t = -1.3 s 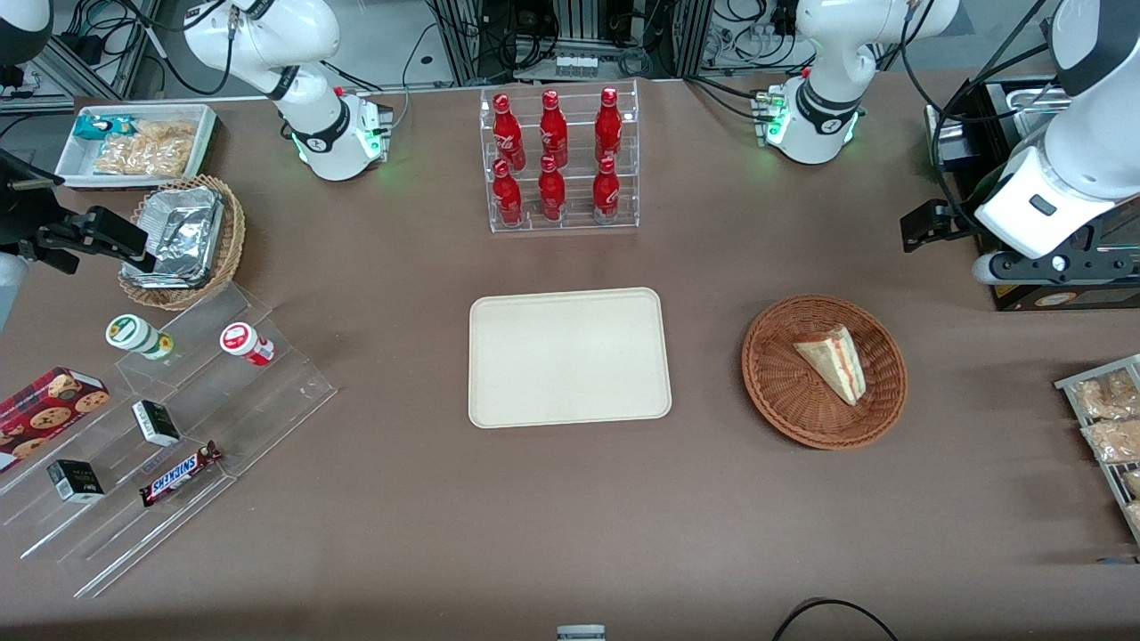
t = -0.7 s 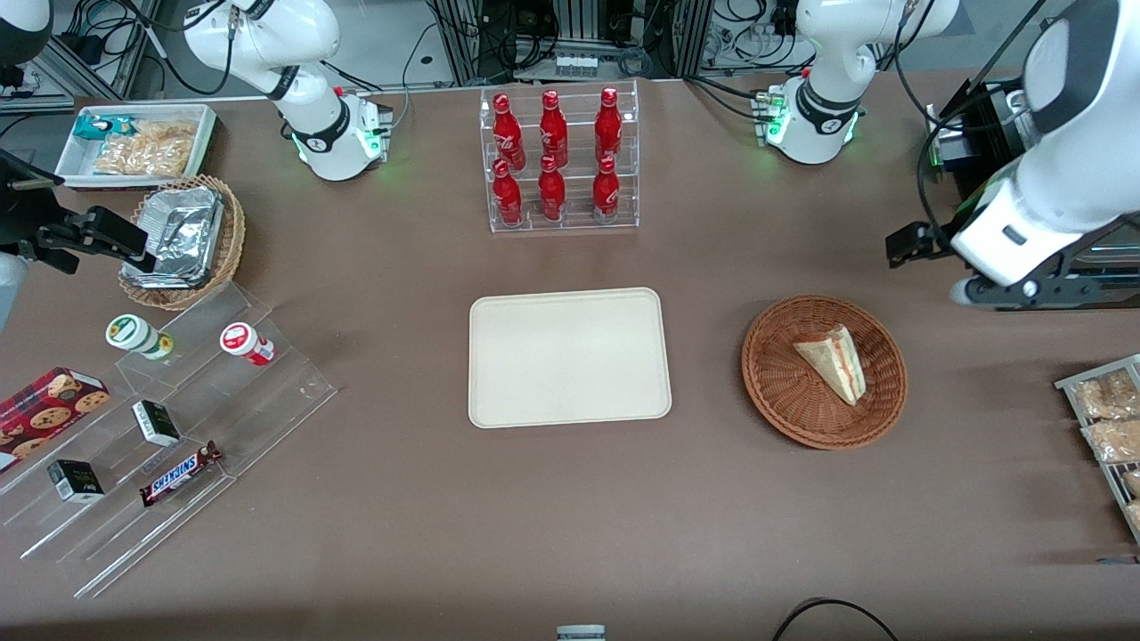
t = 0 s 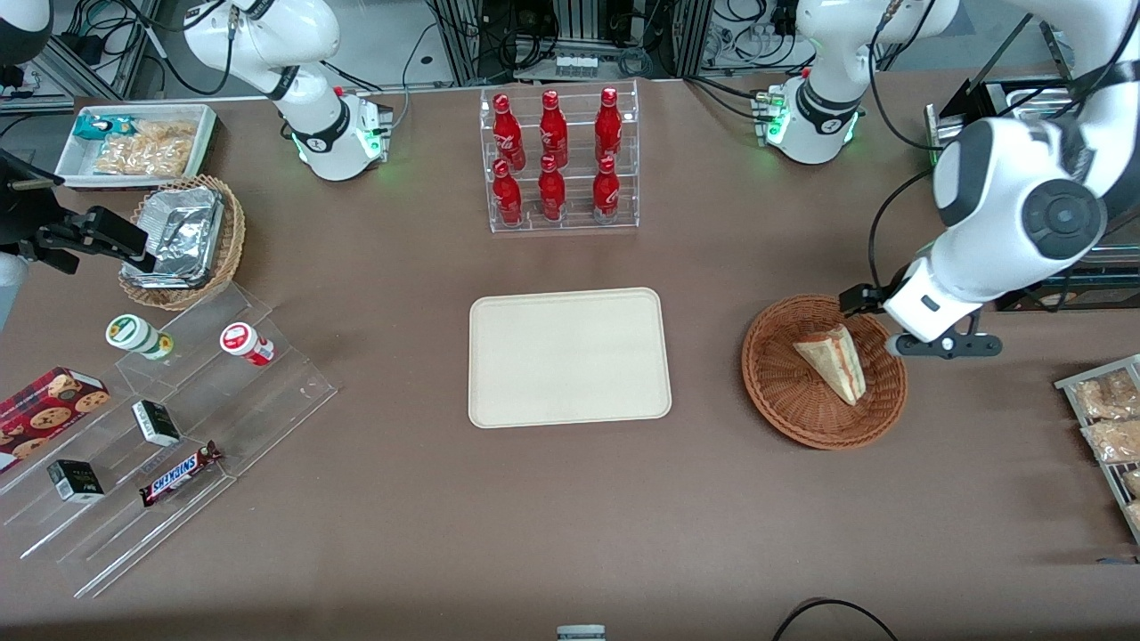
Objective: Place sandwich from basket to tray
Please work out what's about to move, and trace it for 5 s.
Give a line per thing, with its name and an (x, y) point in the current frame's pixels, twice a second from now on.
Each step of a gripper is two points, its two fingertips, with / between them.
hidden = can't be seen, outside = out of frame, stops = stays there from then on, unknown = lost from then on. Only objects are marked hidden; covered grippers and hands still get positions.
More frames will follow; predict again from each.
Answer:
triangular sandwich: (834, 363) (834, 363) (834, 363) (834, 363) (831, 363) (801, 355) (771, 348) (715, 343) (631, 342) (587, 346) (577, 352)
gripper: (849, 313)/(907, 313) (828, 327)/(879, 321) (830, 342)/(871, 318) (823, 356)/(856, 324) (813, 362)/(842, 333) (823, 350)/(833, 341) (798, 330)/(805, 326) (704, 320)/(712, 318) (621, 318)/(628, 316) (578, 323)/(585, 321) (570, 332)/(578, 331)

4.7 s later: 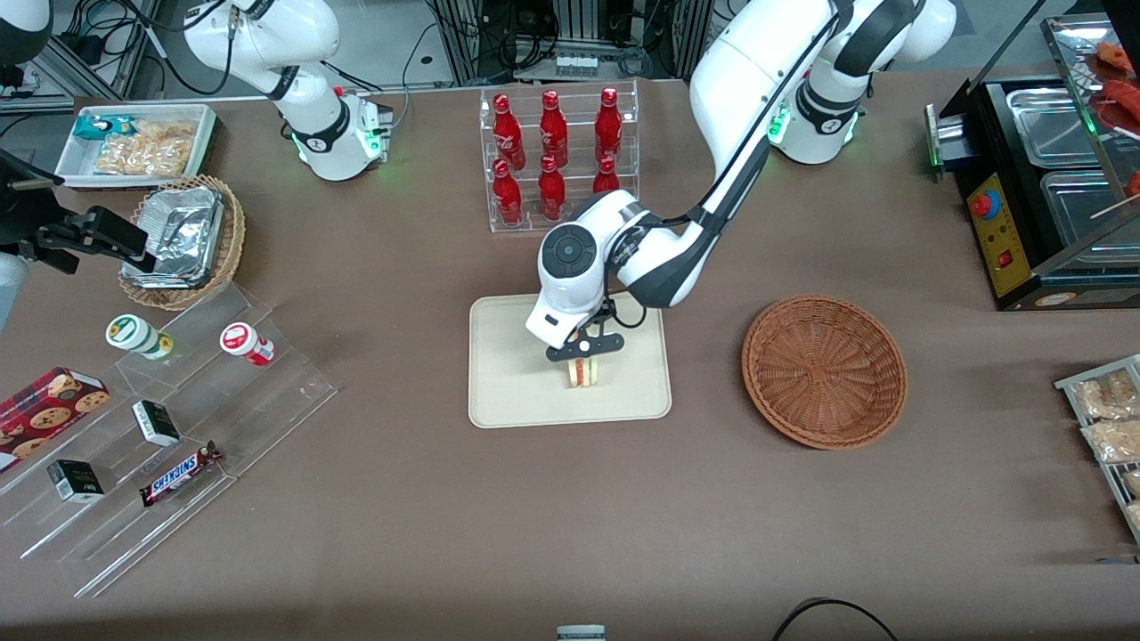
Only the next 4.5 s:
gripper: (576, 328)/(583, 327) (570, 334)/(577, 333) (557, 340)/(582, 335) (556, 336)/(605, 323) (596, 323)/(648, 304) (673, 346)/(724, 318) (756, 329)/(812, 309) (836, 282)/(899, 274) (904, 245)/(971, 247) (924, 233)/(995, 235)

